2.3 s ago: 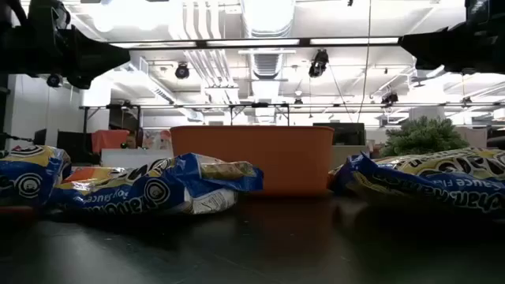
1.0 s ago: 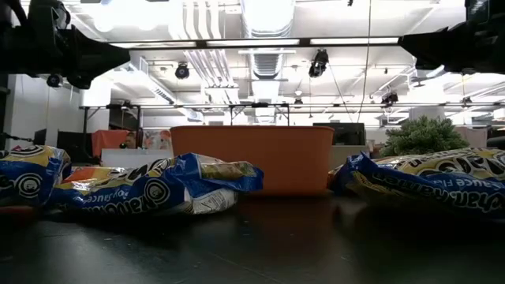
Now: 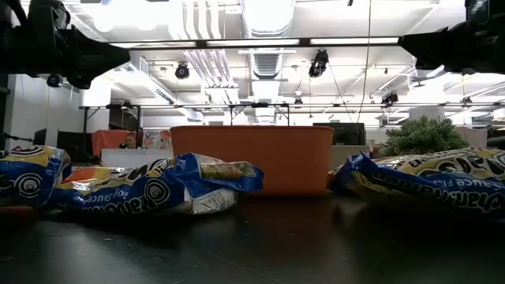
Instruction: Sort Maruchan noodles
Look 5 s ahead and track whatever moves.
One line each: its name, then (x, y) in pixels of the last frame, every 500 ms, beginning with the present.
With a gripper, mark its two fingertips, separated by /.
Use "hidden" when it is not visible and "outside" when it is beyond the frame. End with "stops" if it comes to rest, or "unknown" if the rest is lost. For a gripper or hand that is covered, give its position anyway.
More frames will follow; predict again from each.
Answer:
left gripper: (129, 52)/(129, 58) (129, 52)/(129, 58) (129, 52)/(129, 58) (128, 45)/(128, 53) (122, 23)/(124, 34) (119, 1)/(122, 13) (131, 0)/(134, 14) outside outside outside (243, 0)/(244, 2)
right gripper: (399, 38)/(399, 44) (399, 38)/(399, 44) (399, 38)/(399, 44) (400, 33)/(400, 39) (400, 17)/(400, 22) (391, 0)/(391, 2) (369, 4)/(366, 14) (382, 30)/(377, 42) (422, 78)/(412, 87) (442, 90)/(417, 96) (439, 123)/(416, 113)

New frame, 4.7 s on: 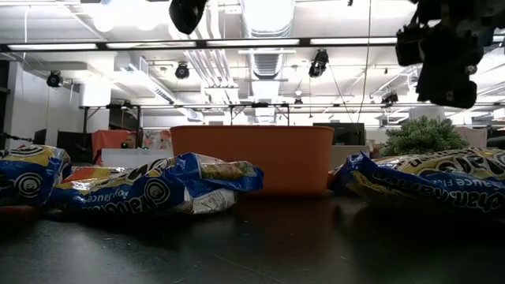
red ramen packet: (380, 175) (380, 175) (380, 175) (380, 175) (378, 171) (374, 160) (364, 115) (335, 64) (284, 48) (270, 67) (273, 88)
orange plastic bin: (252, 161) (252, 161) (252, 161) (252, 161) (252, 161) (247, 160) (242, 160) stops
left gripper: outside (243, 0)/(244, 2) (244, 0)/(244, 5) (243, 0)/(243, 5) (243, 0)/(243, 3) outside (200, 6)/(198, 14) (198, 23)/(196, 32) (192, 39)/(189, 46) (192, 39)/(189, 46) (211, 64)/(208, 71)
right gripper: (450, 95)/(419, 99) (431, 143)/(415, 122) (412, 168)/(398, 147) (388, 178)/(382, 164) (382, 173)/(380, 165) (379, 155)/(378, 150) (373, 104)/(372, 99) (341, 55)/(339, 50) (293, 47)/(290, 42) (286, 73)/(283, 65) (288, 87)/(282, 79)

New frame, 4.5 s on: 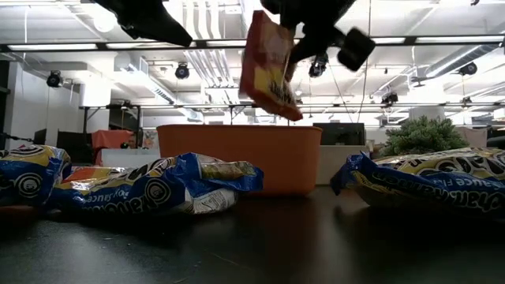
red ramen packet: (270, 67) (273, 88) (277, 108) (276, 125) (262, 144) (269, 143) (275, 144) hidden hidden hidden hidden
left gripper: (192, 39)/(189, 46) (211, 64)/(208, 71) (229, 88)/(227, 96) (249, 113)/(245, 119) (249, 129)/(245, 133) (267, 115)/(263, 121) (290, 109)/(287, 114) (262, 83)/(258, 89) (238, 97)/(235, 102) (230, 111)/(225, 117) (257, 117)/(253, 122)
right gripper: (286, 73)/(283, 65) (288, 87)/(282, 79) (290, 100)/(281, 92) (290, 111)/(277, 101) (286, 122)/(264, 109) (301, 52)/(293, 47) (301, 56)/(298, 52) (285, 120)/(281, 116) (278, 121)/(275, 118) (297, 89)/(294, 85) (310, 90)/(307, 86)

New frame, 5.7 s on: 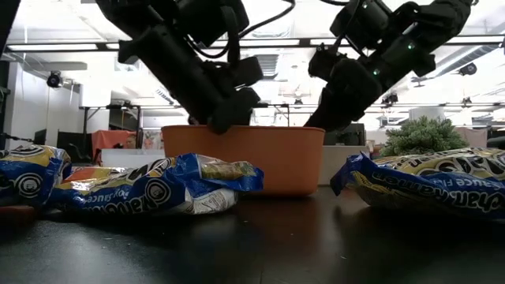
left gripper: (252, 148)/(247, 153) (216, 156)/(213, 159) (247, 103)/(243, 109) (261, 57)/(256, 63) (246, 34)/(242, 39) (230, 35)/(228, 40) (225, 42)/(222, 48) (223, 45)/(220, 50) (223, 45)/(220, 50) (224, 45)/(221, 50) (228, 34)/(225, 40)
right gripper: (298, 140)/(295, 136) (302, 138)/(299, 135) (343, 109)/(339, 105) (372, 102)/(368, 98) (381, 128)/(376, 125) (379, 145)/(373, 143) (372, 150)/(364, 148) (364, 161)/(368, 154) (360, 178)/(371, 169) (361, 183)/(369, 177) (359, 175)/(364, 170)

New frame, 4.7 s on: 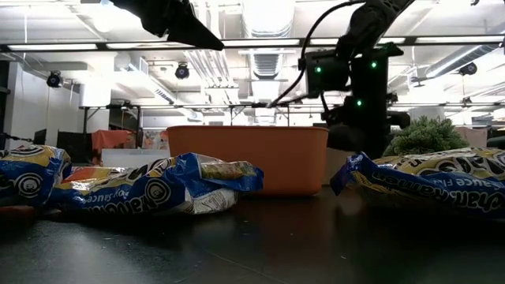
orange plastic bin: (248, 161) (248, 161) (248, 161) (248, 161) (248, 161) (248, 161) (245, 161) (239, 161) (232, 160) (231, 156) (230, 152)
left gripper: (224, 45)/(221, 50) (231, 27)/(228, 34) (238, 9)/(235, 17) (288, 31)/(284, 38) (340, 79)/(336, 85) (373, 120)/(369, 126) (374, 137)/(370, 142) (373, 147)/(368, 152) (371, 158)/(366, 161) (366, 168)/(361, 171) (361, 175)/(357, 178)
right gripper: (363, 181)/(368, 177) (357, 170)/(361, 166) (351, 159)/(353, 155) (383, 134)/(376, 126) (390, 122)/(383, 115) (394, 122)/(388, 115) (403, 133)/(392, 125) (410, 146)/(392, 137) (417, 158)/(392, 149) (412, 168)/(385, 158) (404, 176)/(376, 164)

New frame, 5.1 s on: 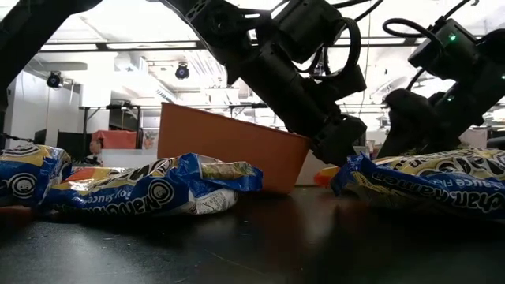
orange ramen packet: (368, 176) (364, 174) (363, 155) (348, 121) (340, 96) (338, 99) (337, 114) (337, 130) (341, 139) (345, 148) (349, 155)
left gripper: (361, 175)/(357, 178) (361, 175)/(357, 178) (364, 131)/(361, 137) (314, 42)/(310, 47) (263, 26)/(259, 32) (244, 28)/(241, 35) (240, 31)/(237, 36) (236, 33)/(233, 38) stops
right gripper: (401, 176)/(375, 165) (379, 171)/(373, 166) (379, 146)/(374, 140) (365, 113)/(362, 106) (346, 88)/(344, 83) (338, 91)/(336, 87) (335, 109)/(333, 105) (333, 126)/(330, 123) (332, 128)/(333, 123) (333, 127)/(337, 119) (333, 126)/(341, 115)

